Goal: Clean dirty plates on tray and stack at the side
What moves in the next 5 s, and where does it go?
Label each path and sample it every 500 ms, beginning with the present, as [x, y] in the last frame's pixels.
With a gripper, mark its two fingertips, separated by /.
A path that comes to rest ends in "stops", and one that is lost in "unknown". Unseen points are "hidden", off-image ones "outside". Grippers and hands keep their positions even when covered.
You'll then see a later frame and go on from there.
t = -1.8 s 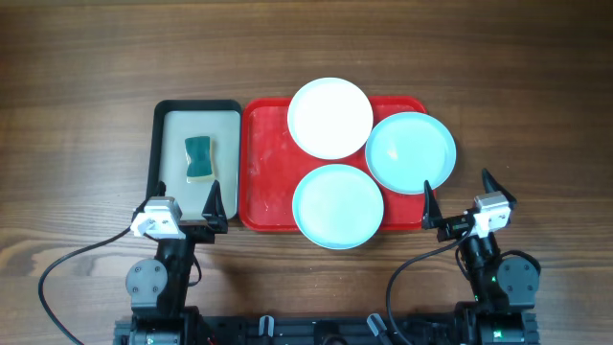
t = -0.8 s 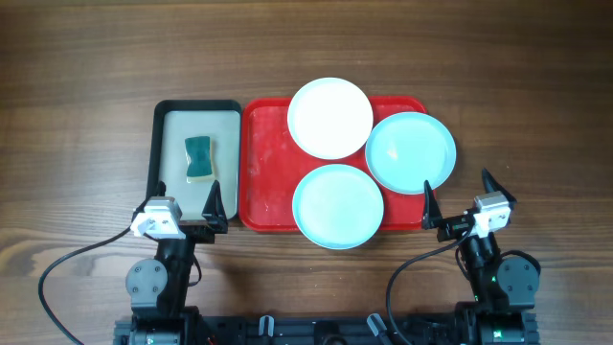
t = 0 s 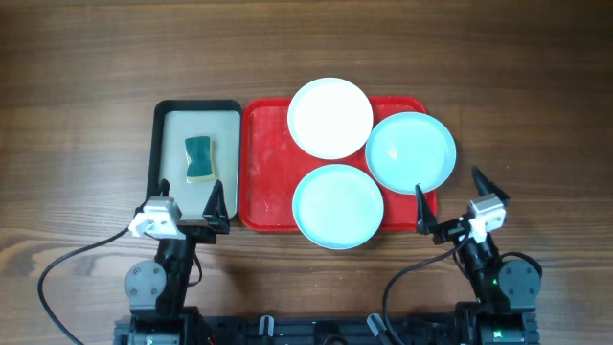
robot's left gripper: [169, 180]/[217, 182] [145, 145]/[199, 140] [170, 126]/[216, 110] [177, 142]/[207, 130] [176, 142]/[207, 130] [175, 142]/[206, 130] [180, 145]/[198, 138] [192, 155]/[205, 152] [193, 156]/[206, 154] [197, 160]/[204, 158] [202, 161]/[202, 161]
robot's right gripper: [418, 186]/[470, 168] [426, 140]/[478, 120] [409, 99]/[437, 100] [372, 100]/[390, 97] [367, 107]/[378, 103] [370, 110]/[371, 110] stops

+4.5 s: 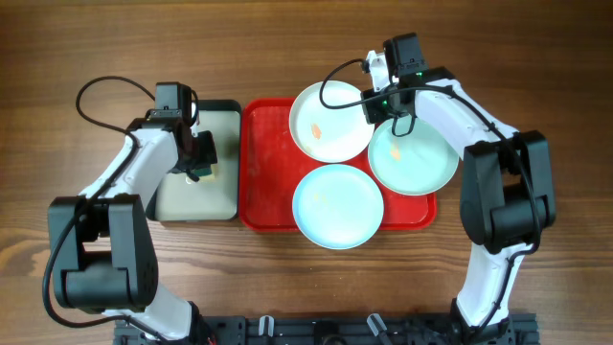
white plate: [332, 122] [329, 123] [325, 124] [322, 125] [320, 126] [318, 128] [313, 130] stops
green and yellow sponge: [200, 159] [200, 153] [199, 147] [198, 142] [198, 145] [198, 147] [199, 143] [203, 145] [206, 157] [202, 154] [199, 151]
robot's left gripper: [197, 160]/[204, 158] [202, 161]/[202, 161] [194, 141]/[194, 141] [199, 143]/[199, 143] [200, 147]/[200, 147] [200, 148]/[200, 148] [199, 139]/[199, 139] [204, 143]/[204, 143] [210, 162]/[210, 162] [197, 147]/[197, 147] [195, 151]/[195, 151]
robot's right gripper: [369, 108]/[369, 108] [369, 108]/[369, 108] [367, 111]/[368, 111] [359, 116]/[360, 116] [360, 121]/[360, 121] [358, 122]/[358, 122] [352, 124]/[352, 124] stops

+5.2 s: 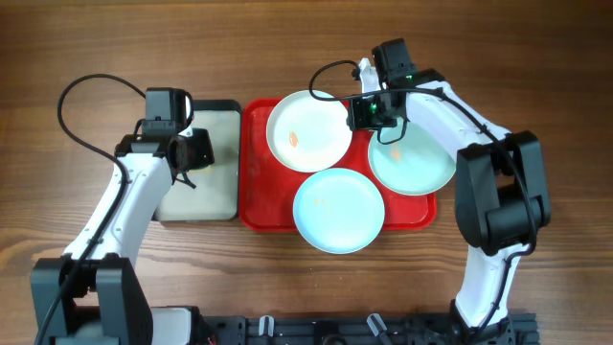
white plate: [309, 131] [309, 131] [309, 131] [306, 133] [292, 140] stops
green and yellow sponge: [198, 150] [198, 151] [201, 141] [201, 129] [239, 117] [265, 124] [273, 135] [287, 139] [297, 137] [287, 139] [284, 131]
robot's left gripper: [195, 151]/[195, 151] [195, 152]/[195, 152] [200, 141]/[200, 141] [198, 127]/[198, 127] [239, 117]/[239, 117] [268, 124]/[268, 124] [274, 138]/[274, 138] [288, 141]/[288, 141] [298, 124]/[298, 124] [279, 137]/[279, 137] [309, 136]/[309, 136]
robot's right gripper: [348, 122]/[348, 122] [348, 122]/[348, 122] [348, 122]/[348, 122] [345, 124]/[345, 124] [332, 131]/[333, 131] stops

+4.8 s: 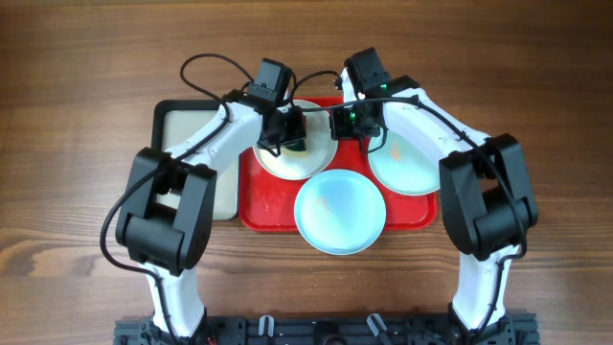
white plate: [295, 140] [294, 140] [296, 139] [296, 138] [295, 132] [292, 123] [290, 113] [246, 103] [213, 90] [185, 71] [185, 69]
green and yellow sponge: [295, 137] [267, 123] [188, 150] [186, 154] [186, 155] [186, 155] [186, 155] [183, 158] stops
robot's left gripper: [299, 136]/[299, 136] [271, 120]/[271, 120] [186, 146]/[186, 146] [183, 152]/[183, 152] [182, 151]/[183, 151] [182, 151]/[183, 151] [182, 152]/[183, 152] [175, 152]/[175, 152] [179, 160]/[179, 160] stops
robot's right gripper: [334, 132]/[334, 132] [334, 132]/[334, 132] [335, 131]/[335, 131] [334, 133]/[337, 133] [331, 131]/[336, 131] [331, 130]/[332, 130] [329, 104]/[330, 104] [278, 90]/[278, 90] [247, 59]/[248, 59] [221, 45]/[221, 45] [220, 43]/[220, 42]

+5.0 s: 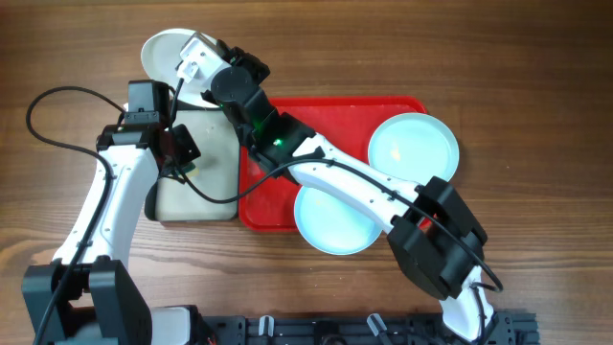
white plate: [185, 69] [189, 63] [209, 77] [258, 79] [443, 58] [499, 107] [495, 112] [491, 117] [488, 122] stops
light blue plate: [340, 212] [340, 212] [340, 212] [340, 212] [340, 212] [340, 212] [340, 212] [340, 212] [340, 212] [340, 212] [321, 181]
robot's right gripper: [220, 43]/[220, 42] [222, 38]/[222, 38] [239, 51]/[239, 51] [302, 61]/[303, 61] [495, 73]/[496, 74] [540, 128]/[540, 128] [518, 141]/[530, 150] [395, 155]/[416, 155] [382, 211]/[397, 209] [379, 207]/[389, 206] [363, 179]/[364, 179]

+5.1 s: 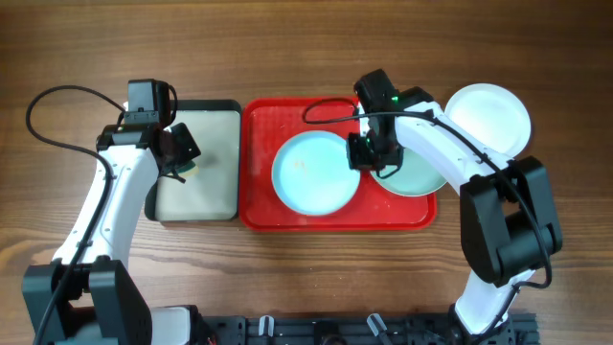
light blue plate: [316, 173] [310, 139] [306, 136] [306, 140] [306, 140] [306, 140] [306, 141] [305, 144] [301, 148] [299, 149] [296, 151]
green and yellow sponge: [184, 159] [184, 158] [184, 158] [184, 158] [184, 158] [184, 158] [184, 158] [184, 158] [189, 148] [193, 146] [208, 142]
robot's left gripper: [179, 154]/[179, 154] [178, 153]/[179, 153] [178, 153]/[179, 153] [178, 153]/[179, 153] [178, 153]/[179, 153] [178, 153]/[179, 153] [178, 153]/[179, 153] [178, 153]/[178, 153] [187, 144]/[187, 144] [192, 144]/[192, 144] [204, 141]/[204, 141]
robot's right gripper: [357, 166]/[358, 166] [350, 132]/[351, 132] [347, 123]/[347, 123] [341, 133]/[353, 131] [345, 114]/[357, 112] [342, 128]/[348, 127] [343, 131]/[346, 130] [343, 133]/[344, 133] [335, 141]/[344, 140] [339, 138]/[339, 138] [336, 142]/[337, 142]

